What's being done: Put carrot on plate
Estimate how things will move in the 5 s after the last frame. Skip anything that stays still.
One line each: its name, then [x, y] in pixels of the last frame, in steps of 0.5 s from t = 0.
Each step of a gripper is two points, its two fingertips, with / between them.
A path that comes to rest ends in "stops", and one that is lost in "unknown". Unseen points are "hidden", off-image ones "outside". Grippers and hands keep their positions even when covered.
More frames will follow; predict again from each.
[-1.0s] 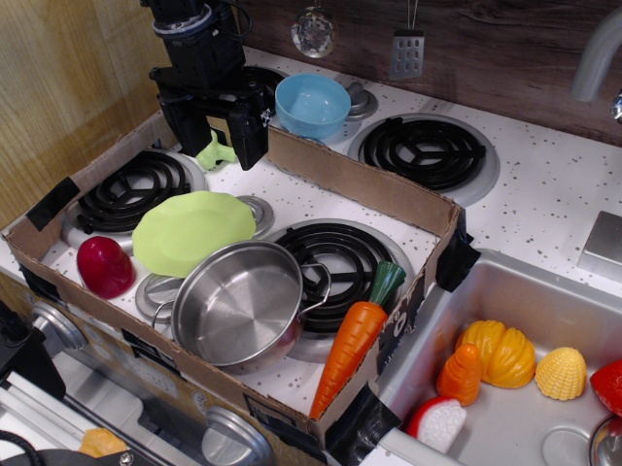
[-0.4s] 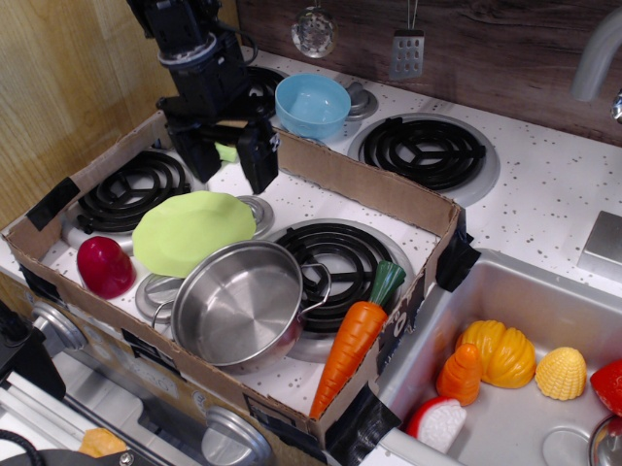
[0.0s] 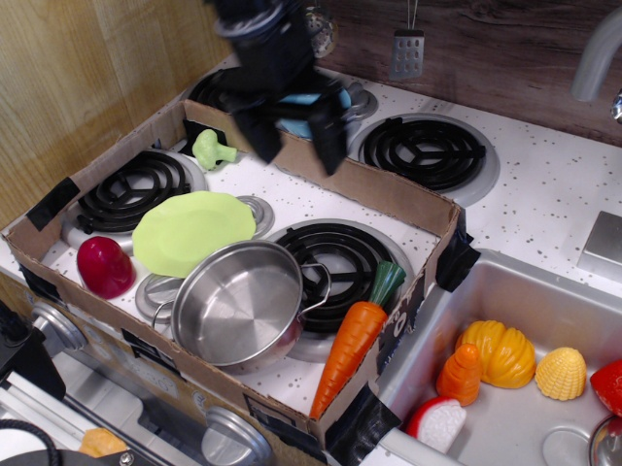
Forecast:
orange toy carrot with green stem: [356, 336] [356, 336] [356, 336] [356, 336] [356, 336] [362, 312] [321, 268] [241, 184] [217, 163] [223, 176] [207, 172]
black robot gripper: [267, 159]/[331, 171] [297, 207]/[361, 213] [327, 243]/[389, 247] [349, 267]/[402, 272] [364, 294]/[406, 299] [373, 262]/[398, 260] [333, 212]/[357, 210] [270, 135]/[293, 136] [253, 118]/[272, 127] [260, 137]/[276, 147] [247, 140]/[260, 150]

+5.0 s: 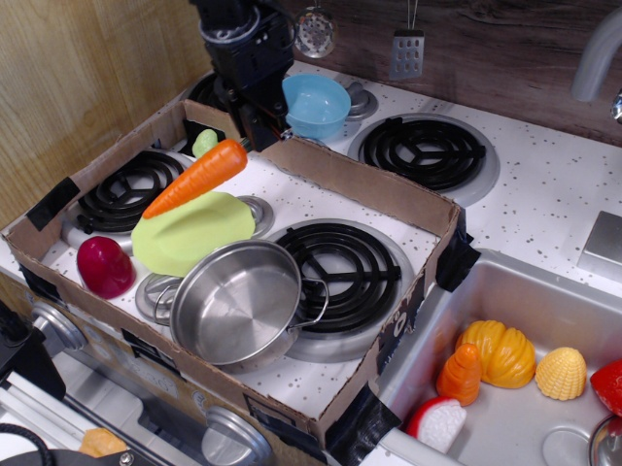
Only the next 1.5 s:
orange toy carrot with green stem: [207, 172] [199, 208] [196, 197] [196, 197]
black robot gripper: [247, 140]/[260, 150] [234, 173]/[252, 190] [206, 153]/[251, 192] [190, 82]/[230, 137]

